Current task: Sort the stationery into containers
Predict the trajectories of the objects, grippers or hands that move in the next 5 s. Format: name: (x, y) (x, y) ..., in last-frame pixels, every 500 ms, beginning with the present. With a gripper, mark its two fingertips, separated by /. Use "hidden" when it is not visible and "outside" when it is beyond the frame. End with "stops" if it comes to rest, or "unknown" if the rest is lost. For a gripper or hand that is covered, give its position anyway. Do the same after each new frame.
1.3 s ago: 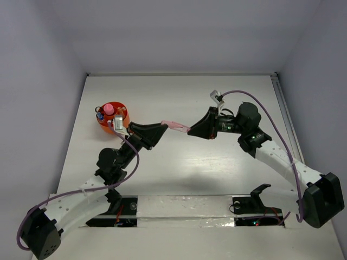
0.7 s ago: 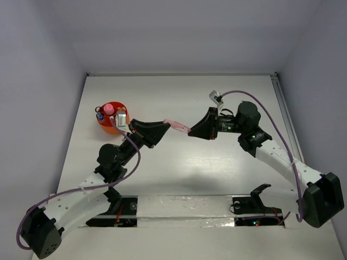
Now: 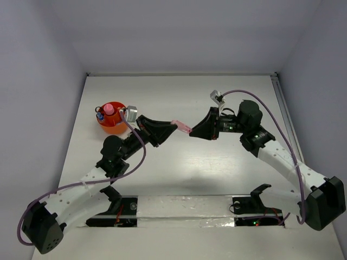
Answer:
pink highlighter: (183, 127) (184, 124) (180, 115) (173, 97) (153, 99) (132, 105) (127, 111) (122, 117) stops
robot's left gripper: (176, 124)/(177, 125) (178, 122)/(179, 124) (175, 116)/(176, 117) (190, 144)/(190, 144) (158, 129)/(161, 133) (116, 121)/(135, 124) (110, 125)/(131, 126) (108, 124)/(129, 125) (112, 122)/(133, 123) (118, 115)/(140, 116) (111, 113)/(133, 115)
robot's right gripper: (189, 131)/(189, 131) (188, 129)/(188, 128) (185, 116)/(185, 115) (180, 90)/(180, 89) (169, 91)/(169, 91) (134, 103)/(135, 103) (129, 108)/(130, 108) (122, 116)/(127, 113) (124, 113)/(135, 105) (178, 110)/(195, 104) (233, 112)/(251, 113)

